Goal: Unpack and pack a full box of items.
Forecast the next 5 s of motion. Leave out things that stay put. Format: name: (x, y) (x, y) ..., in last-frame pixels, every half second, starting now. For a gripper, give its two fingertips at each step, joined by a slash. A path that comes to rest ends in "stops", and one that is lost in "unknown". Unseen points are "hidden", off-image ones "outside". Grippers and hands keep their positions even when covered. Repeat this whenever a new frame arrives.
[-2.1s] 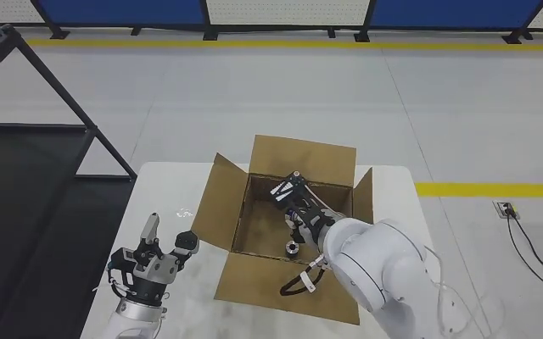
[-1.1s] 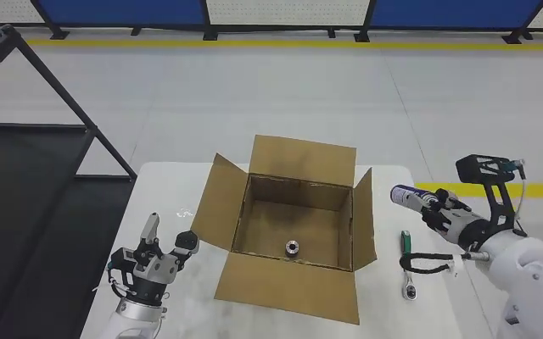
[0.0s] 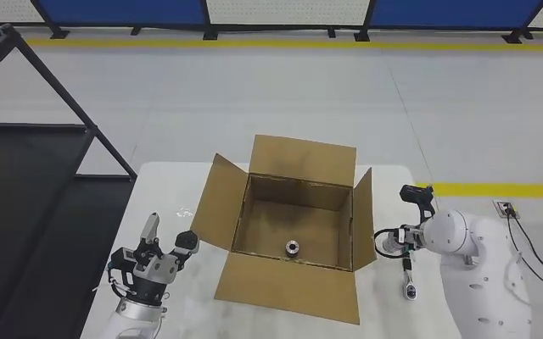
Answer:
right gripper: (390, 243)/(397, 234) (387, 245)/(395, 235) (390, 238)/(400, 229) (396, 198)/(412, 207) (341, 206)/(368, 210) (287, 224)/(313, 217) (281, 235)/(303, 227) (286, 244)/(304, 236) (286, 251)/(304, 241) (286, 253)/(302, 244) (287, 245)/(300, 237)

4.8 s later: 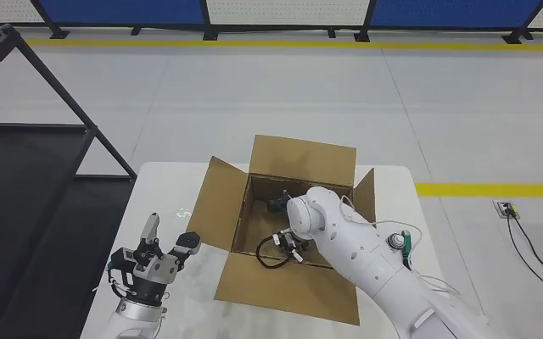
small metal cylinder: hidden hidden (302, 215) (354, 221) (406, 226) (404, 264) (393, 274) (389, 279) stops
right gripper: (287, 253)/(300, 245) (287, 232)/(300, 225) (294, 215)/(308, 210) (347, 220)/(362, 216) (401, 224)/(417, 222) (400, 262)/(410, 257) (389, 275)/(397, 268) (386, 281)/(395, 272) (384, 282)/(393, 273) (378, 264)/(393, 268) (390, 232)/(406, 242)

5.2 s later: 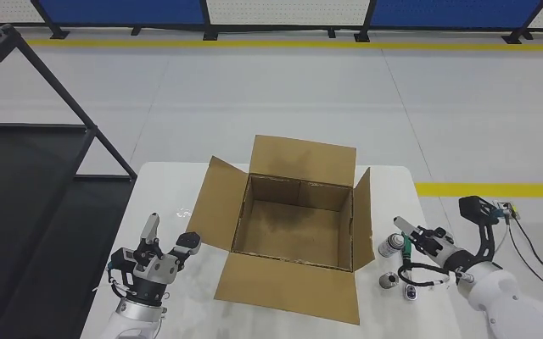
right gripper: (395, 220)/(411, 231) (378, 227)/(403, 234) (369, 231)/(399, 237) (389, 228)/(408, 242) (397, 245)/(414, 255) (418, 256)/(437, 268) (426, 269)/(447, 281) (409, 283)/(433, 288) (392, 287)/(416, 285) (379, 288)/(404, 276) (378, 286)/(399, 275)

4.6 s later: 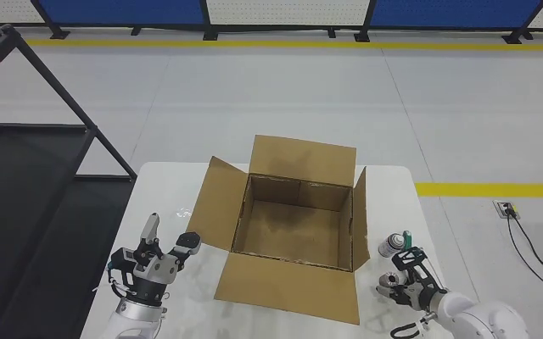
small metal cylinder: (389, 281) (389, 281) (388, 281) (388, 275) (392, 259) (396, 243) (382, 233) (357, 226) (327, 219) (289, 211) (269, 206)
right gripper: (377, 288)/(402, 275) (378, 286)/(399, 275) (378, 285)/(396, 275) (380, 278)/(398, 268) (385, 263)/(404, 252) (390, 248)/(410, 236) (377, 238)/(397, 225) (352, 233)/(372, 217) (321, 226)/(340, 209) (282, 217)/(298, 203) (261, 211)/(276, 200)

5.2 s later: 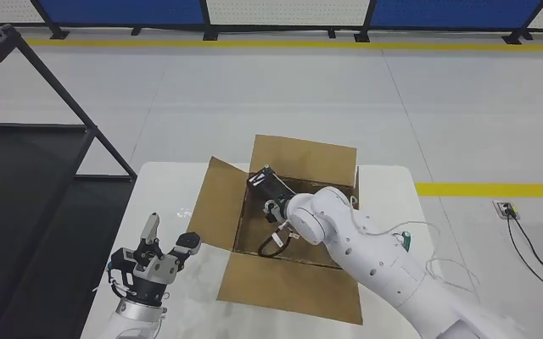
small metal cylinder: (271, 206) (266, 202) (275, 209) hidden hidden (281, 220) stops
open cardboard box: (294, 225) (308, 228) stops
left gripper: (155, 214)/(193, 236) (155, 214)/(193, 236) (155, 214)/(193, 236) (155, 214)/(193, 236) (155, 214)/(193, 236) (155, 214)/(193, 236) (155, 214)/(193, 236) (157, 215)/(193, 236) (159, 218)/(191, 234) (154, 229)/(177, 228) (155, 236)/(169, 230)
right gripper: (264, 210)/(278, 200) (259, 206)/(273, 196) (268, 213)/(283, 203) (273, 224)/(288, 214) (276, 221)/(301, 203) (278, 217)/(315, 193) (313, 214)/(351, 198) (350, 212)/(391, 206) (371, 210)/(417, 207) (376, 206)/(422, 200) (393, 216)/(435, 209)

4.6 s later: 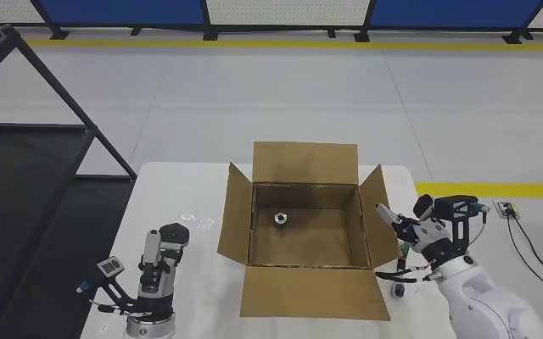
left gripper: (154, 231)/(175, 226) (156, 237)/(168, 231) (158, 242)/(160, 236) stops
right gripper: (377, 205)/(423, 199) (397, 219)/(438, 211) (417, 233)/(454, 224) (405, 247)/(439, 232) (395, 254)/(423, 234) (392, 253)/(413, 232) (391, 253)/(411, 233) (390, 253)/(409, 233) (390, 253)/(409, 234) (393, 258)/(425, 241) (393, 264)/(426, 247)

